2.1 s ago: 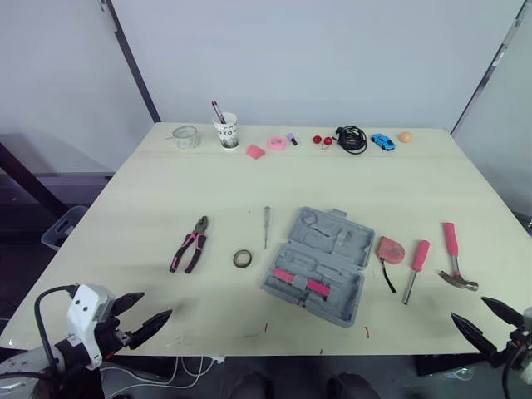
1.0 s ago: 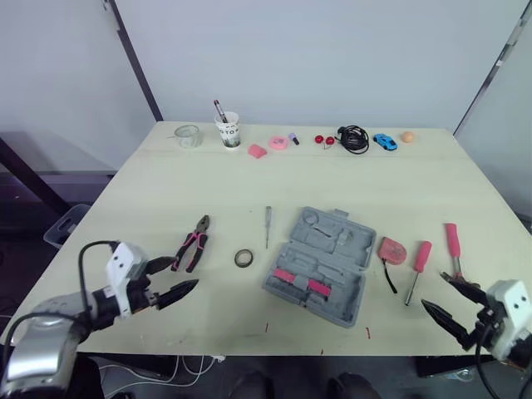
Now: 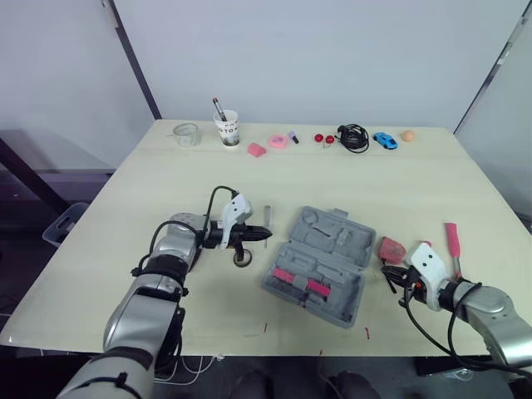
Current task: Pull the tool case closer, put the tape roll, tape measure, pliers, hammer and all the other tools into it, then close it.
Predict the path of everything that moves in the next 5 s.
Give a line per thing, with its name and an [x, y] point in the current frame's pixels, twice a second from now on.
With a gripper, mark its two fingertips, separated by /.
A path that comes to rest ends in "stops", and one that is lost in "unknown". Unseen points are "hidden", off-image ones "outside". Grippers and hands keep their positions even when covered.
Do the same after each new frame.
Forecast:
grey tool case: [318, 267] [318, 267] [318, 267] [318, 267] [318, 268] [319, 273] [321, 278] [322, 284] [325, 296] [320, 307] [317, 311]
left gripper: [269, 230]/[273, 234] [278, 237]/[282, 241] [281, 238]/[284, 241] [283, 238]/[287, 242] [285, 240]/[288, 243] [285, 247]/[288, 251] [285, 254]/[288, 258] [284, 264]/[287, 267] [284, 280]/[282, 285] [278, 293]/[274, 299] [276, 296]/[272, 301]
right gripper: [381, 269]/[384, 266] [372, 273]/[376, 269] [368, 272]/[370, 269] [363, 272]/[365, 269] [359, 272]/[361, 269] [360, 275]/[362, 272] [361, 279]/[364, 275] [362, 282]/[365, 279] [362, 288]/[366, 284] [359, 296]/[362, 293] [357, 301]/[360, 297]

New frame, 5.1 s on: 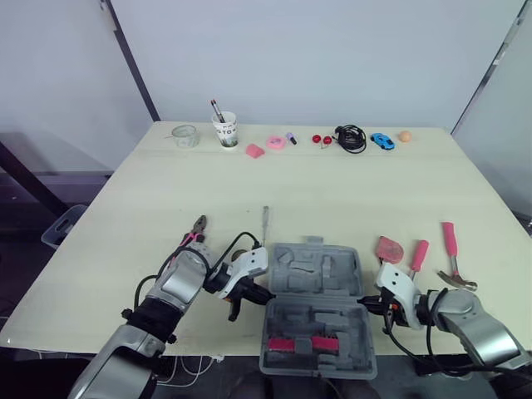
left gripper: [276, 296]/[271, 302] [273, 299]/[269, 306] [272, 304]/[269, 311] [272, 304]/[269, 311] [272, 304]/[269, 311] [272, 304]/[269, 311] [227, 301]/[234, 311] [182, 298]/[200, 310] [148, 293]/[175, 309] [163, 277]/[187, 302] [182, 266]/[200, 294]
right gripper: [357, 302]/[360, 298] [354, 305]/[358, 302] [355, 308]/[358, 305] [355, 308]/[358, 305] [355, 308]/[358, 305] [365, 309]/[367, 305] [404, 313]/[418, 306] [443, 316]/[468, 307] [466, 317]/[498, 303] [425, 304]/[448, 278] [389, 296]/[403, 260]

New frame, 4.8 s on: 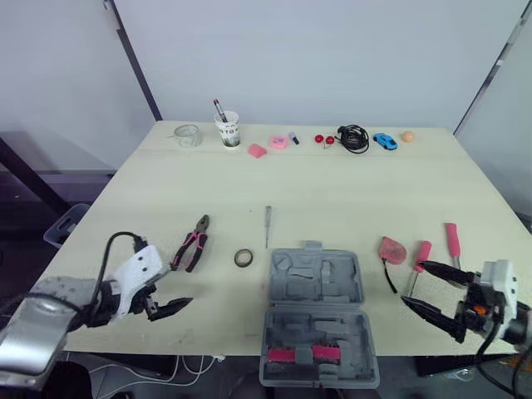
black tape roll: [243, 259] [243, 259] [243, 259] [243, 259] hidden hidden hidden hidden [282, 254] [286, 255] [285, 259]
left gripper: [172, 268]/[194, 298] [198, 262]/[208, 289] [224, 252]/[221, 285] [242, 246]/[232, 282] [247, 246]/[234, 284] [247, 249]/[238, 274] [248, 250]/[242, 266] [266, 245]/[260, 262] [286, 247]/[280, 264] [290, 248]/[286, 266] [289, 252]/[284, 270]
right gripper: [401, 297]/[418, 263] [379, 296]/[389, 257] [375, 296]/[386, 258] [372, 297]/[383, 260] [371, 299]/[382, 262] [370, 301]/[381, 263] [369, 303]/[379, 263] [371, 304]/[381, 264] [375, 306]/[385, 266] [377, 309]/[387, 269] [377, 312]/[387, 271]

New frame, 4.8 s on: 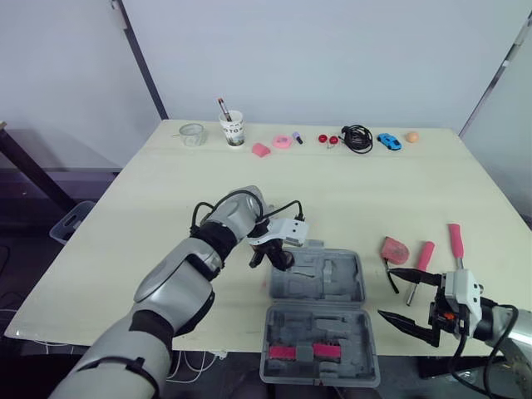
left gripper: [289, 252]/[284, 270] [289, 252]/[284, 270] [289, 252]/[284, 270] [290, 249]/[282, 276] [291, 247]/[281, 279] [296, 244]/[288, 273] [294, 242]/[290, 263] [290, 241]/[291, 255] [290, 242]/[291, 254] [290, 244]/[291, 254] [293, 252]/[293, 261]

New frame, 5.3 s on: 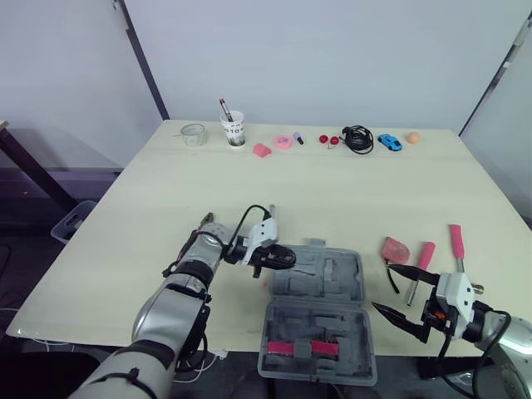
left gripper: [294, 257]/[293, 265] [292, 257]/[291, 267] [255, 238]/[259, 249] [189, 267]/[205, 277] [161, 285]/[186, 299] [164, 281]/[191, 300] [196, 261]/[216, 289] [228, 242]/[240, 278] [241, 237]/[249, 277] [246, 238]/[253, 280] [250, 237]/[255, 281]
right gripper: [372, 302]/[387, 265] [372, 303]/[387, 266] [379, 286]/[396, 254] [417, 287]/[443, 267] [440, 301]/[471, 286] [444, 305]/[475, 290] [415, 285]/[439, 266] [386, 264]/[403, 241] [381, 261]/[396, 239] [378, 266]/[399, 246] [369, 273]/[399, 257]

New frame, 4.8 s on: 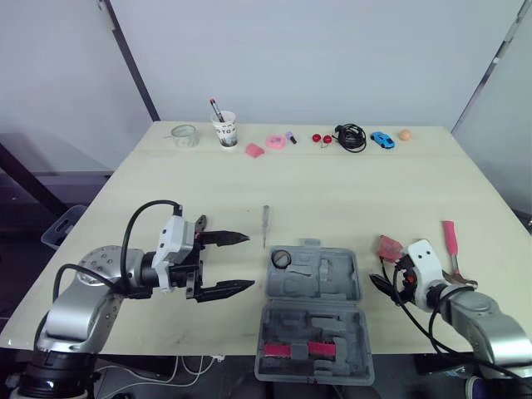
left gripper: [249, 239]/[255, 282] [250, 235]/[256, 279] [251, 232]/[256, 276] [255, 233]/[259, 277] [256, 234]/[259, 279] [256, 235]/[259, 280] [260, 234]/[261, 281] stops
right gripper: [369, 274]/[399, 259] [369, 270]/[400, 254] [368, 265]/[400, 249] [374, 262]/[392, 249] [376, 261]/[391, 249] [377, 263]/[392, 250] [382, 278]/[398, 263] [376, 274]/[396, 259] [369, 269]/[394, 254] [369, 265]/[394, 251] [371, 261]/[394, 248]

